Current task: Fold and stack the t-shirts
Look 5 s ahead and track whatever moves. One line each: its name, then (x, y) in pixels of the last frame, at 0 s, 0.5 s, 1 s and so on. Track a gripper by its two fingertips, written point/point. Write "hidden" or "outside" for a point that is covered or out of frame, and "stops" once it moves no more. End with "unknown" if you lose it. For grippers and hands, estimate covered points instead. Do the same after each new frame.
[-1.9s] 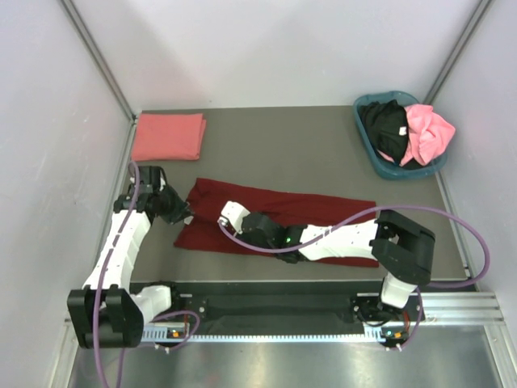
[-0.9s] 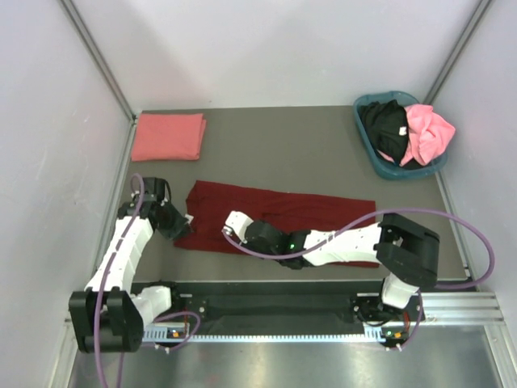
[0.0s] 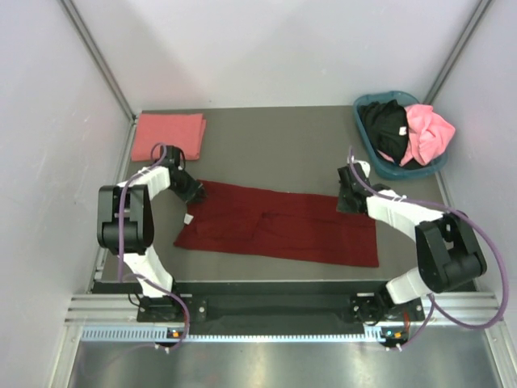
dark red t-shirt: (275, 223) (275, 223) (275, 223) (275, 223) (275, 219) (271, 217) (269, 216) (269, 216) (275, 213) stops
robot's left gripper: (202, 200)/(205, 196) (195, 198)/(202, 191) (197, 187)/(206, 183) (192, 189)/(198, 187) (186, 190)/(192, 187) (176, 188)/(183, 184) (186, 184)/(195, 179) (204, 210)/(212, 205) (229, 195)/(237, 192) (231, 187)/(240, 184) (206, 199)/(215, 196)
robot's right gripper: (342, 207)/(345, 208) (349, 207)/(353, 208) (345, 205)/(349, 206) (350, 206)/(355, 207) (346, 199)/(352, 200) (341, 188)/(349, 190) (316, 196)/(325, 196) (311, 195)/(318, 195) (349, 209)/(356, 211) (351, 205)/(359, 208) (334, 201)/(340, 202)

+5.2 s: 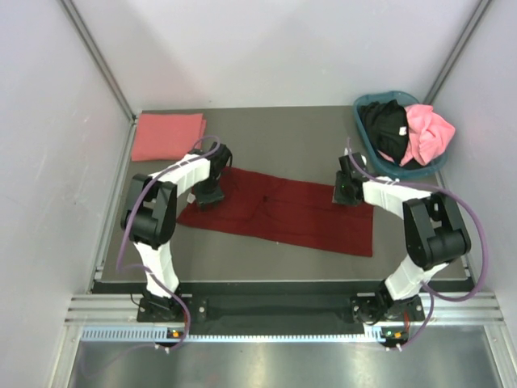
dark red t-shirt: (276, 211) (275, 211) (275, 210) (275, 210) (275, 209) (278, 208) (297, 204) (303, 193) (308, 183) stops
robot's left gripper: (203, 209)/(211, 207) (197, 209)/(206, 206) (186, 211)/(194, 207) (177, 227)/(184, 222) (168, 217)/(174, 212) (154, 192)/(161, 186) (172, 206)/(179, 200) (194, 204)/(202, 199) (201, 201)/(210, 195) (218, 204)/(228, 199) (214, 197)/(223, 191)
robot's right gripper: (337, 201)/(343, 202) (347, 209)/(353, 211) (321, 189)/(328, 190) (243, 187)/(245, 187) (220, 203)/(224, 201) (226, 199)/(229, 198) (253, 178)/(257, 179) (269, 153)/(273, 155) (264, 136)/(270, 139) (286, 131)/(293, 132) (320, 202)/(320, 202)

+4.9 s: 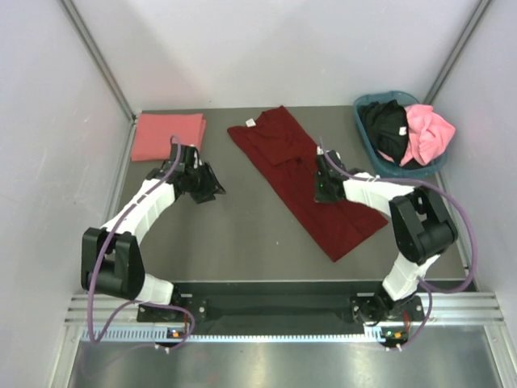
dark red t-shirt: (308, 183) (303, 190) (297, 199) (296, 201) (296, 201) (296, 201) (294, 200) (292, 195) stops
robot's left gripper: (216, 197)/(225, 192) (206, 199)/(216, 193) (206, 217)/(216, 211) (223, 205)/(231, 199) (228, 171)/(236, 165) (231, 150)/(239, 144) (238, 137)/(239, 137) (243, 124)/(243, 124) (231, 133)/(239, 126) (246, 200)/(257, 195) (253, 253)/(266, 247)
robot's right gripper: (319, 200)/(319, 200) (312, 214)/(312, 214) (293, 230)/(294, 230) (303, 221)/(305, 221) (307, 171)/(313, 171) (301, 173)/(308, 173) (300, 170)/(307, 169) (302, 167)/(308, 167) (304, 179)/(314, 179) (334, 219)/(351, 224) (338, 244)/(350, 248)

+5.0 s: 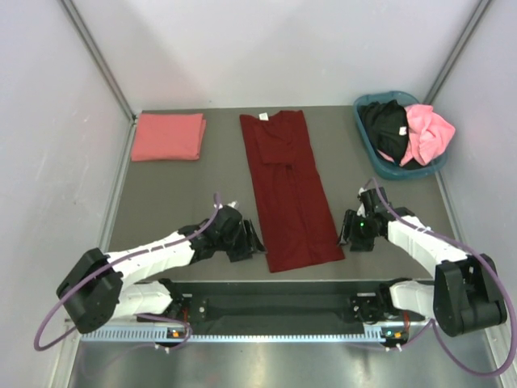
dark red t-shirt: (290, 192) (290, 192) (290, 192) (290, 192) (287, 196) (286, 197) (285, 190) (283, 179) (282, 170) (282, 167) (282, 165)
robot's left gripper: (252, 256)/(266, 250) (261, 267)/(274, 260) (266, 268)/(275, 262) (266, 265)/(266, 265) (258, 268)/(258, 268) (256, 271)/(256, 271) (260, 252)/(260, 252) (251, 222)/(251, 222) (249, 186)/(249, 186) (248, 174)/(248, 174) (251, 172)/(251, 172)
robot's right gripper: (338, 245)/(350, 249) (335, 247)/(344, 250) (336, 249)/(344, 252) (341, 254)/(341, 254) (337, 260)/(337, 260) (332, 255)/(332, 255) (325, 240)/(325, 240) (318, 211)/(318, 211) (316, 177)/(316, 177) (313, 167)/(313, 167) (314, 164)/(314, 164)

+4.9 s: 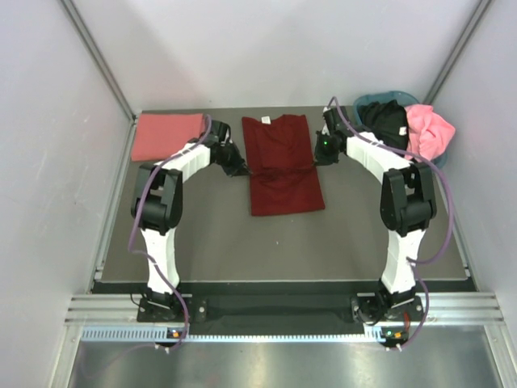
robot's left gripper: (251, 173)/(251, 173) (250, 170)/(250, 170) (249, 166)/(249, 166) (250, 166)/(250, 166) (238, 163)/(243, 160) (258, 166)/(259, 165) (255, 164)/(258, 163) (248, 160)/(251, 158) (248, 161)/(252, 159) (251, 162)/(252, 161) (252, 161)/(252, 161)
robot's right gripper: (314, 164)/(314, 164) (312, 161)/(312, 161) (310, 156)/(310, 156) (311, 158)/(312, 158) (307, 152)/(315, 153) (309, 158)/(313, 159) (303, 157)/(311, 156) (304, 155)/(310, 154) (303, 153)/(309, 153) (302, 155)/(309, 154) (307, 152)/(307, 152)

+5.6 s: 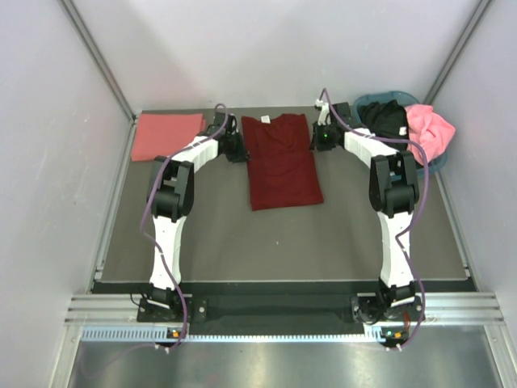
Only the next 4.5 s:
dark red t-shirt: (281, 162) (281, 162) (281, 162) (281, 162) (281, 162) (281, 162) (281, 163) (282, 167) (288, 177) (288, 177)
robot's left gripper: (249, 159)/(249, 159) (234, 155)/(240, 152) (259, 191)/(265, 187) (252, 200)/(258, 196) (244, 204)/(255, 197) (246, 211)/(256, 204) (250, 209)/(251, 209) (246, 212)/(246, 212) (233, 230)/(240, 227) (240, 223)/(247, 220)
robot's right gripper: (310, 149)/(310, 149) (310, 151)/(317, 151) (309, 195)/(309, 195) (317, 199)/(317, 199) (321, 190)/(330, 192) (320, 199)/(329, 201) (319, 201)/(326, 202) (321, 213)/(321, 213) (317, 232)/(317, 232) (318, 232)/(318, 232)

